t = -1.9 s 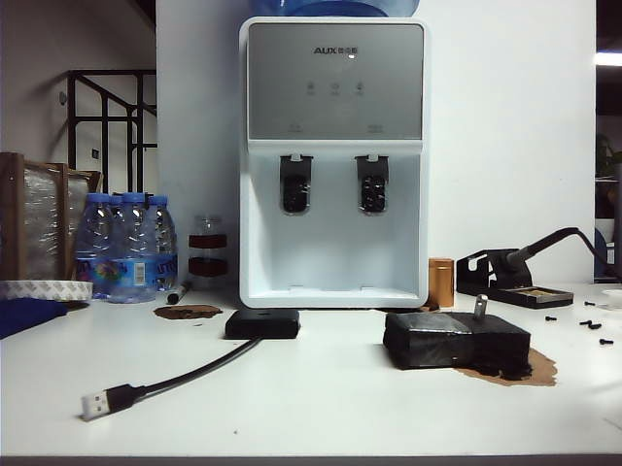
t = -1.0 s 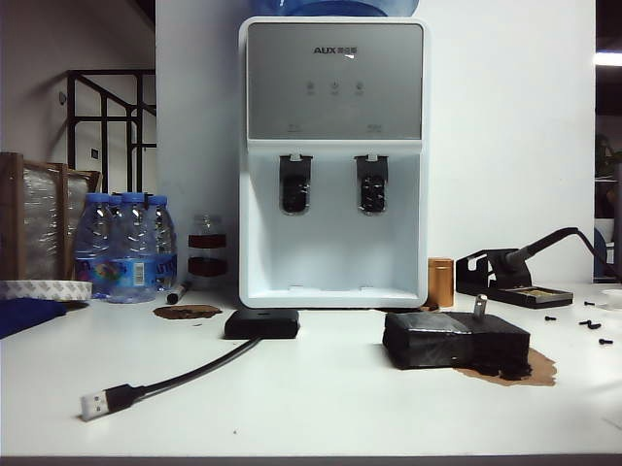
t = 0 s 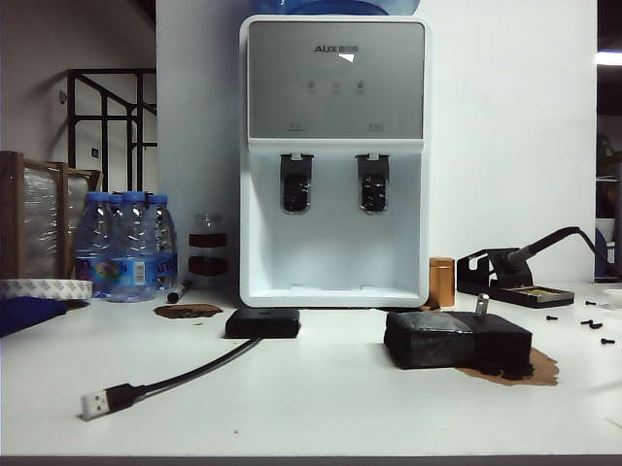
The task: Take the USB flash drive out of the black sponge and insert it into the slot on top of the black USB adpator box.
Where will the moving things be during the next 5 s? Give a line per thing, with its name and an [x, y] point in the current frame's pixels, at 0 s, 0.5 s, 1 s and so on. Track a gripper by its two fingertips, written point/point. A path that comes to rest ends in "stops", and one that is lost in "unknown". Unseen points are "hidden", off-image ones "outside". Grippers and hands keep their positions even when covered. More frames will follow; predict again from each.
robot's left gripper: outside [282, 21]/[282, 21] [328, 181]/[328, 181] [353, 242]/[353, 242] [402, 275]/[402, 275] [444, 286]/[444, 286] [442, 290]/[442, 290] [436, 320]/[436, 320] stops
robot's right gripper: outside outside outside/[534, 10] [458, 149]/[502, 160] [453, 247]/[498, 254] [461, 281]/[504, 287] [455, 304]/[495, 308] [446, 303]/[482, 306] [460, 311]/[470, 312] [463, 300]/[470, 300] [467, 175]/[474, 176]

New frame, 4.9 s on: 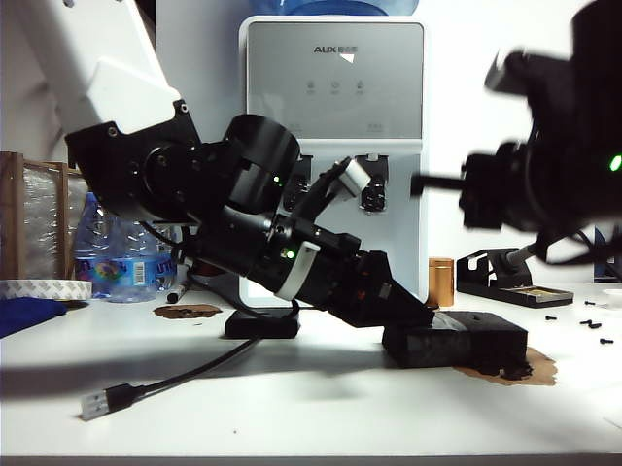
silver USB flash drive: hidden hidden hidden [396, 9] [335, 99] [264, 213] [263, 250] [263, 288] [270, 300] [266, 301] [261, 301]
robot's left gripper: [435, 319]/[435, 319] [430, 218]/[430, 218] [368, 118]/[368, 118] [261, 101]/[261, 101] [172, 146]/[172, 146] [98, 167]/[98, 167] [75, 228]/[75, 228] [83, 219]/[83, 219] [89, 211]/[89, 211] stops
robot's right gripper: [460, 204]/[467, 205] [462, 29]/[467, 31] outside outside [267, 127]/[269, 131] [245, 220]/[246, 220] [243, 264]/[245, 263] [236, 289]/[237, 288] [258, 293]/[259, 292] [248, 291]/[249, 290] [243, 296]/[244, 294]

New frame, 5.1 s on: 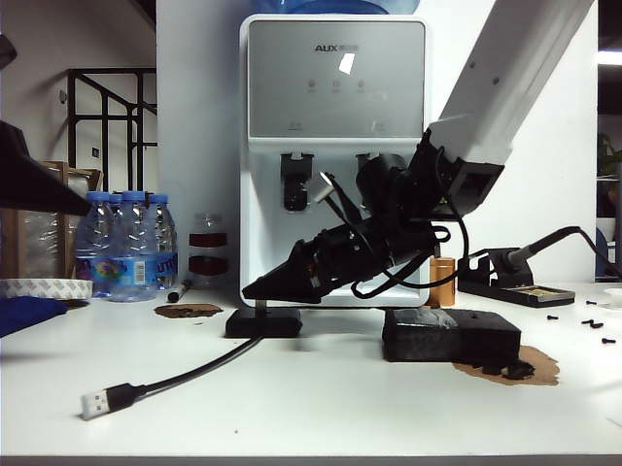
robot's right gripper: [243, 296]/[244, 295] [254, 305]/[255, 303] [255, 303]/[256, 302] [247, 312]/[248, 311] [243, 319]/[244, 318] [245, 326]/[245, 324] [243, 321]/[244, 319] [236, 323]/[244, 311] [237, 316]/[248, 306] [275, 195]/[294, 192] [367, 143]/[370, 143]

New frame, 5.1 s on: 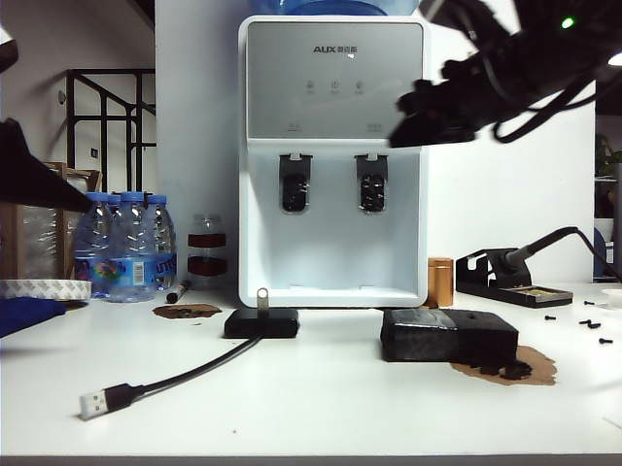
robot's left gripper: [92, 207]/[92, 207] [91, 101]/[91, 101] outside outside outside outside outside outside stops
robot's right gripper: [390, 143]/[392, 142] [574, 99]/[577, 99] outside outside outside stops

